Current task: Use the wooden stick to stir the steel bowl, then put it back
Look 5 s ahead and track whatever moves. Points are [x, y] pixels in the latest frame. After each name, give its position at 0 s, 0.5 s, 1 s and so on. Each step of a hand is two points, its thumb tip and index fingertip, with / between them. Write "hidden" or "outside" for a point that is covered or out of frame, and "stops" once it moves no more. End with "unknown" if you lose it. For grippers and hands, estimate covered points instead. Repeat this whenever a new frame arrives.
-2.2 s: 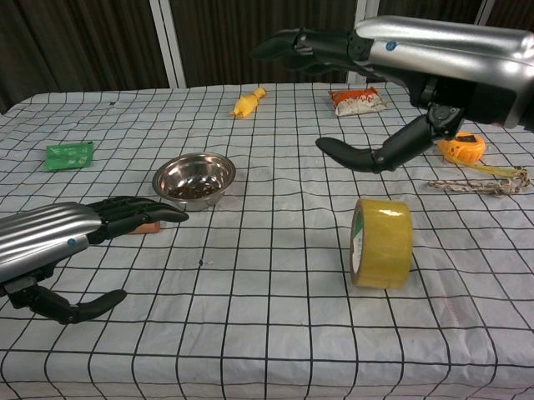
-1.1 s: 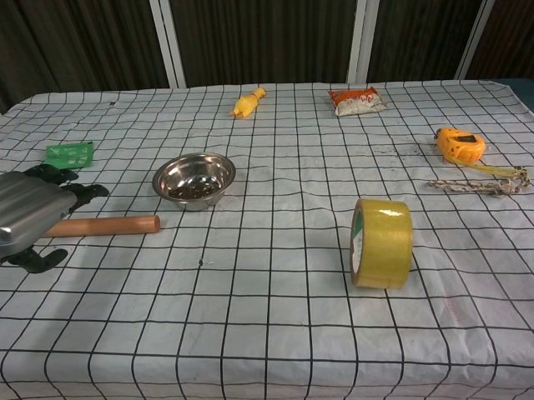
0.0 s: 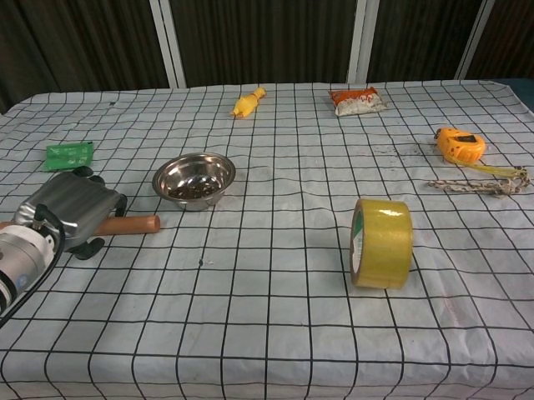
wooden stick: [78, 227] [79, 215] [62, 163] [47, 134] [57, 166] [46, 181] [42, 195] [37, 205] [24, 215] [3, 217] [16, 173]
left robot hand: [103, 242]/[119, 216] [108, 223]/[114, 201] [79, 165]/[79, 137] [53, 128]/[56, 111] [58, 155]/[63, 141] [32, 159]/[48, 137] [15, 159]/[37, 131] [9, 155]/[24, 130] [18, 148]/[8, 132] [10, 153]/[12, 137] [11, 113]/[10, 97]

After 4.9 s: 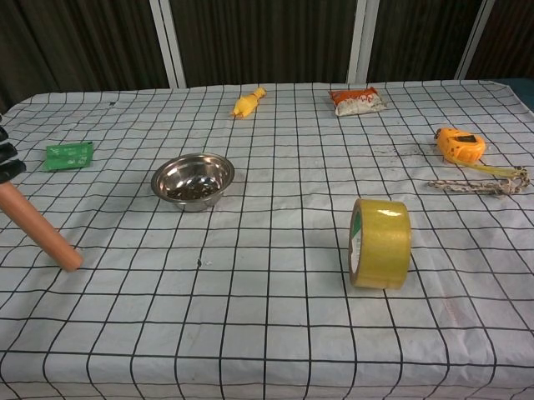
wooden stick: [8, 197] [50, 80] [133, 81] [168, 97] [172, 125] [168, 115] [166, 108] [121, 90] [46, 112] [38, 195] [48, 225]
left robot hand: [3, 136]/[2, 119] [43, 23]/[46, 10] [139, 33]/[146, 29] [174, 54]/[184, 44] [184, 96]/[195, 86] [179, 82]/[190, 73] [178, 76]/[189, 66] [133, 65]/[148, 51] [76, 102]/[87, 86] [96, 198]/[101, 183] [113, 233]/[127, 208]

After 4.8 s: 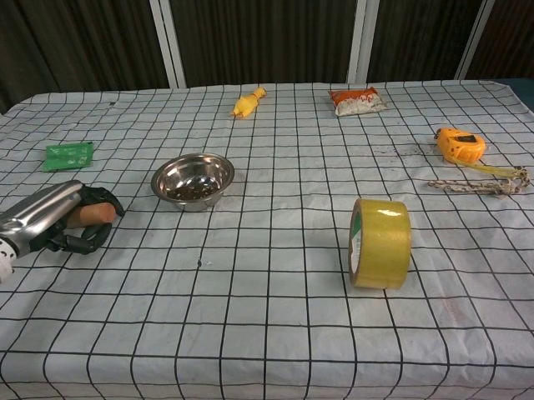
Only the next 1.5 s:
wooden stick: [46, 221] [50, 232] [63, 235] [106, 194]
left robot hand: [108, 227]/[123, 214] [119, 243]/[134, 198] [114, 248]/[132, 177] [45, 237]/[74, 154]

